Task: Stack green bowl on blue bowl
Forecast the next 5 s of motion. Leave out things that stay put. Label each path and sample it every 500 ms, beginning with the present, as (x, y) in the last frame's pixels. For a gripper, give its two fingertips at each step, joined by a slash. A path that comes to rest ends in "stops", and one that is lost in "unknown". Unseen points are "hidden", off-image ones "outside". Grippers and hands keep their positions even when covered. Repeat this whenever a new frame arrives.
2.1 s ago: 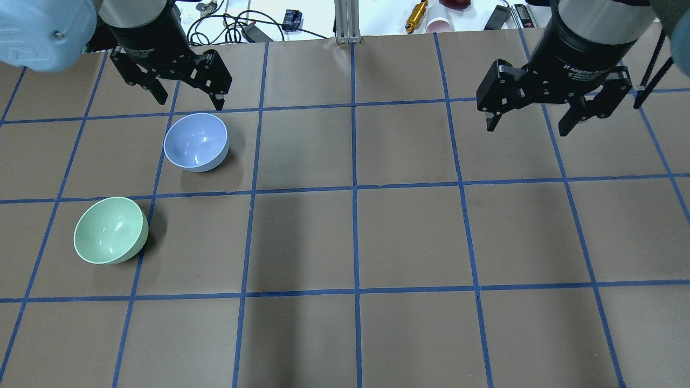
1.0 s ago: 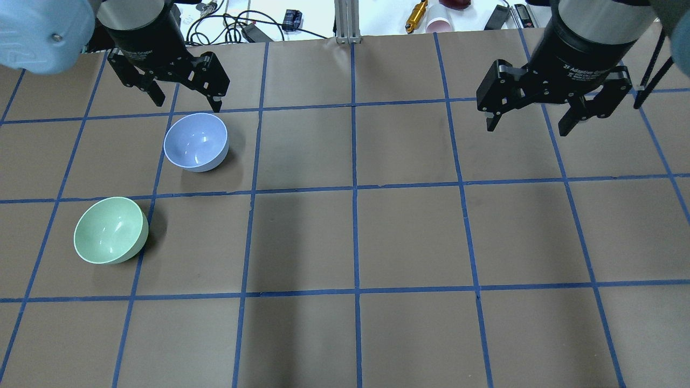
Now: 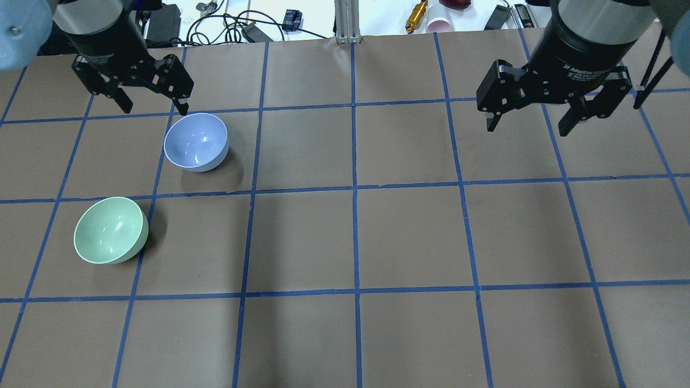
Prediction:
robot's left gripper: (131, 110)/(183, 111) (72, 136)/(119, 135) (61, 168)/(102, 168) (49, 202)/(86, 203) (53, 223)/(89, 224) (66, 234)/(99, 233) (73, 237)/(104, 236) (84, 240)/(109, 238) (92, 242)/(107, 240) (99, 242)/(103, 241) (99, 241)/(103, 241)

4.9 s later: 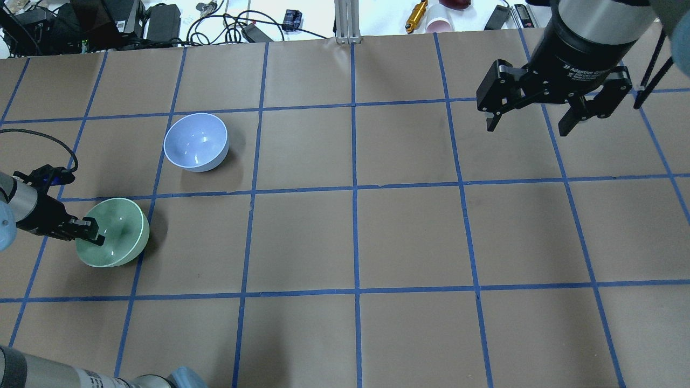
green bowl: (112, 233) (110, 230) (107, 220) (110, 188) (124, 149) (142, 130) (164, 119) (175, 115) (178, 116) (183, 123) (193, 137)
robot's left gripper: (99, 242)/(103, 241) (96, 238)/(99, 238) (88, 226)/(91, 226) (90, 196)/(94, 196) (103, 161)/(107, 161) (123, 145)/(127, 144) (150, 132)/(153, 131) (160, 131)/(163, 130) (161, 133)/(164, 132) (161, 134)/(166, 132) (152, 137)/(172, 128)

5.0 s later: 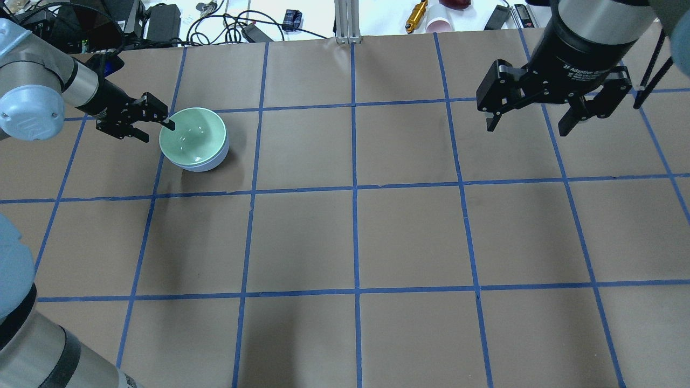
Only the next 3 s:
robot's left gripper: (153, 137)/(172, 128) (138, 129)/(172, 118) (144, 117)/(187, 110) (163, 116)/(210, 112) (159, 120)/(211, 116) (151, 119)/(205, 115) (147, 118)/(202, 115)

